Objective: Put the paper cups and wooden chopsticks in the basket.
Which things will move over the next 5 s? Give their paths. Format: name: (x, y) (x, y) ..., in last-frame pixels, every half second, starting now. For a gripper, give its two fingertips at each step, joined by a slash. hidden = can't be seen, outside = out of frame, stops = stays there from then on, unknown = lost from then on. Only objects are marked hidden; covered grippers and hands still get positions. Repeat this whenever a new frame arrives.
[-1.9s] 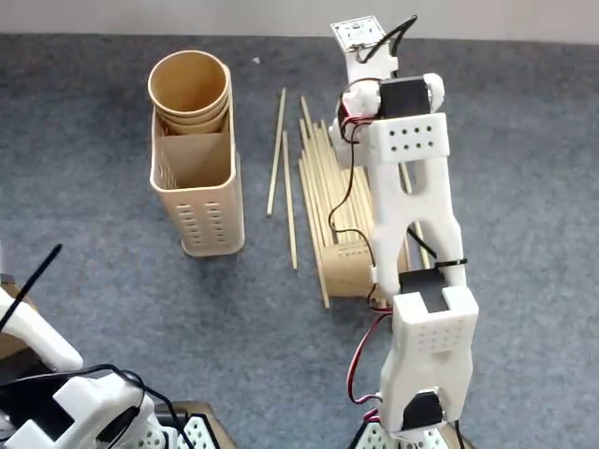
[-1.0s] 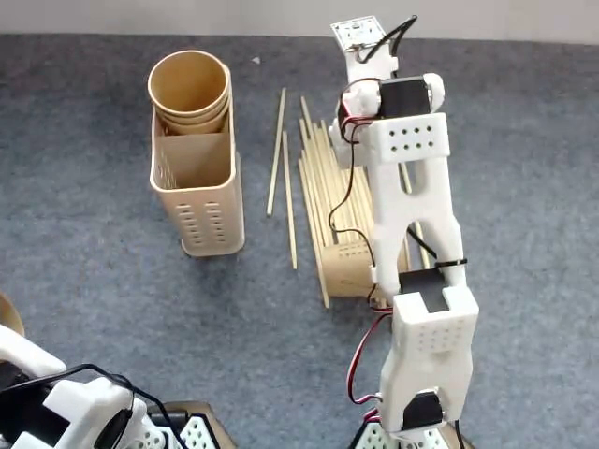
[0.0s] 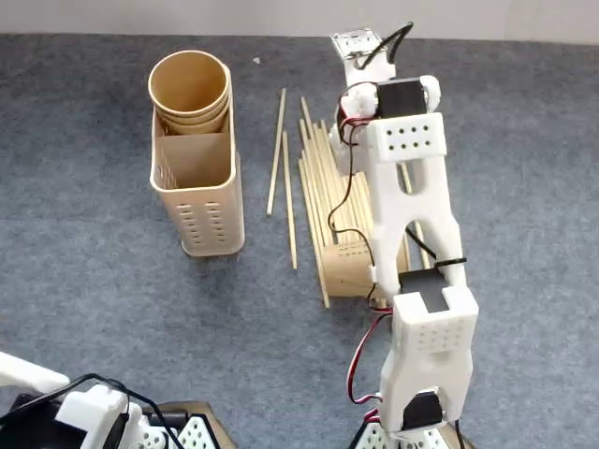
brown paper cup: hidden (19, 137) (94, 82) (173, 65) (184, 70) (186, 82) stops
printed brown paper cup: (365, 268) (365, 268) (365, 268) (365, 268) (365, 268) (365, 268) (365, 268) (357, 280) (312, 315) (259, 354) (226, 377)
left gripper: outside (0, 155)/(4, 150) (57, 103)/(67, 99) (136, 85)/(147, 82) (135, 89)/(163, 86) (62, 103)/(89, 103) (37, 182)/(68, 186) (37, 230)/(67, 234) (41, 236)/(71, 239) (44, 233)/(74, 236) (36, 235)/(65, 241)
right gripper: (363, 170)/(380, 167) (380, 157)/(397, 155) (384, 221)/(407, 215) (378, 271)/(411, 265) (377, 279)/(412, 273) (393, 271)/(425, 269) (416, 257)/(453, 257) (400, 271)/(438, 269) (389, 291)/(422, 281) (381, 311)/(410, 290) (389, 315)/(416, 293)

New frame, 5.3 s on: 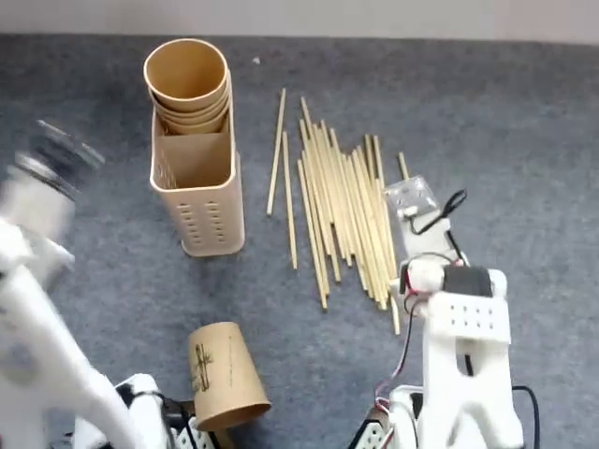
printed brown paper cup: (226, 377) (228, 377) (236, 374) (254, 359) (266, 365) (266, 365) (275, 360) (299, 323) (312, 313) (313, 330) (313, 330)
left gripper: (21, 239)/(47, 253) (168, 370)/(176, 334) (200, 364)/(207, 326) (223, 311)/(225, 288) (245, 251)/(243, 232) (216, 334)/(217, 312) (225, 359)/(227, 336) (241, 275)/(236, 253) (183, 187)/(186, 179) (97, 147)/(117, 155) (60, 173)/(78, 178)
right gripper: (408, 303)/(436, 290) (404, 309)/(432, 295) (404, 309)/(432, 295) (402, 309)/(430, 295) (389, 311)/(417, 298) (388, 311)/(416, 298) (391, 311)/(419, 300) (401, 311)/(430, 302) (395, 321)/(424, 312) (383, 329)/(413, 318) (386, 310)/(423, 302)

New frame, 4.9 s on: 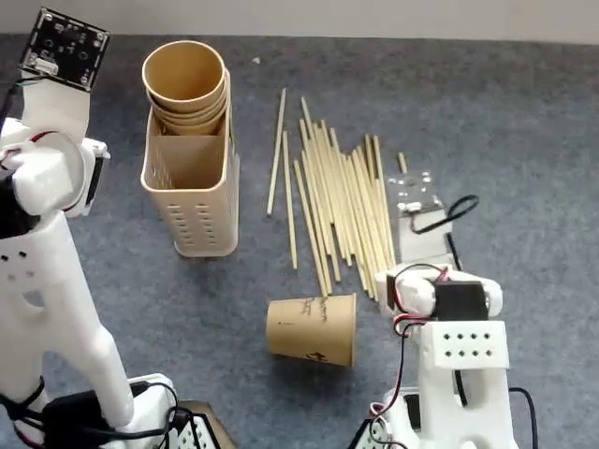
printed brown paper cup: (313, 330) (313, 330) (313, 335) (321, 323) (331, 307) (341, 291) (337, 290) (330, 293) (334, 296) (346, 297) (359, 299)
left gripper: (64, 172)/(82, 177) (43, 177)/(62, 181) (38, 178)/(57, 181) (34, 184)/(53, 188) (30, 192)/(48, 195) (25, 200)/(44, 203) (26, 203)/(44, 206) (27, 204)/(46, 207) (30, 208)/(49, 211) (34, 213)/(53, 216) (38, 218)/(57, 222)
right gripper: (395, 305)/(432, 301) (351, 328)/(386, 307) (347, 338)/(378, 315) (356, 321)/(383, 302) (365, 299)/(389, 284) (374, 277)/(396, 266) (371, 275)/(391, 264) (365, 278)/(385, 266) (369, 282)/(387, 270) (379, 286)/(395, 275) (389, 291)/(403, 280)

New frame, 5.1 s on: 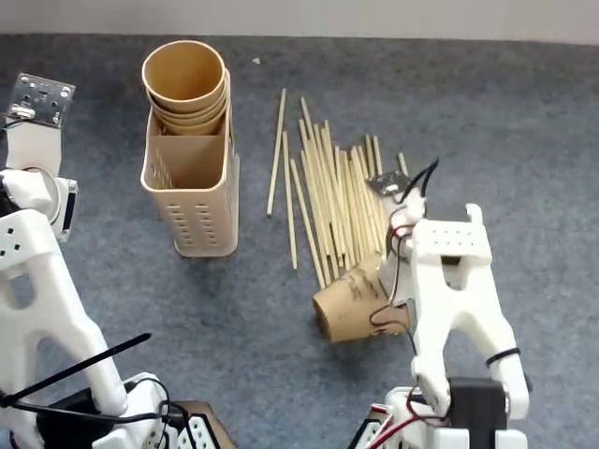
printed brown paper cup: (361, 299) (341, 293) (328, 295) (337, 322) (327, 307) (284, 272) (260, 260) (253, 263) (246, 277) stops
left gripper: (39, 219)/(58, 223) (41, 221)/(60, 225) (45, 229)/(64, 234) (59, 259)/(76, 266) (64, 268)/(80, 277) (64, 266)/(80, 275) stops
right gripper: (391, 292)/(404, 281) (377, 277)/(394, 264) (365, 268)/(386, 253) (366, 291)/(387, 275) (363, 326)/(382, 310) (344, 254)/(368, 241) (317, 223)/(347, 222) (283, 232)/(314, 243) (269, 252)/(297, 265) (273, 256)/(295, 268) (284, 239)/(308, 246)

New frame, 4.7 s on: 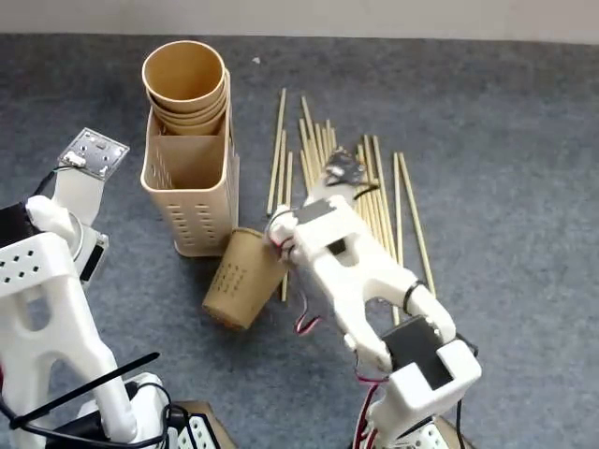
printed brown paper cup: (244, 278) (243, 281) (242, 282) (242, 282) (242, 282) (255, 274) (261, 285) (259, 291) (258, 292) (255, 292) (250, 299)
right gripper: (279, 253)/(298, 264) (287, 229)/(315, 234) (263, 253)/(291, 261) (273, 241)/(301, 253) (259, 245)/(287, 258) (256, 242)/(283, 257) (256, 249)/(281, 262) (252, 251)/(279, 263) (254, 254)/(282, 267) (288, 219)/(316, 235) (265, 236)/(295, 247)

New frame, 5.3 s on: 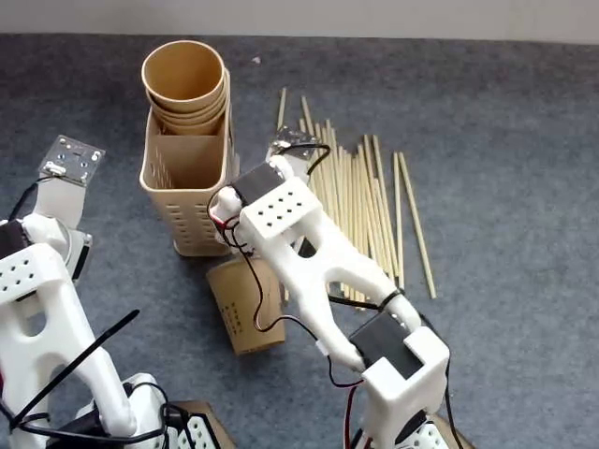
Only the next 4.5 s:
printed brown paper cup: (247, 304) (253, 331) (259, 290) (280, 201) (272, 105) (198, 53) (180, 51) (184, 63) (192, 76) (186, 77)
left gripper: (51, 264)/(69, 269) (51, 264)/(69, 269) (51, 264)/(69, 269) (51, 264)/(69, 269) (54, 265)/(72, 271) (60, 266)/(78, 272) (65, 266)/(82, 271) (70, 270)/(88, 276) (74, 275)/(91, 280) (36, 240)/(55, 241)
right gripper: (241, 256)/(273, 262) (240, 296)/(273, 301) (270, 260)/(288, 262) (302, 180)/(316, 184) (295, 91)/(309, 93) (225, 39)/(242, 35) (208, 35)/(224, 29) (208, 52)/(225, 47) (210, 71)/(230, 65) (196, 69)/(230, 57)

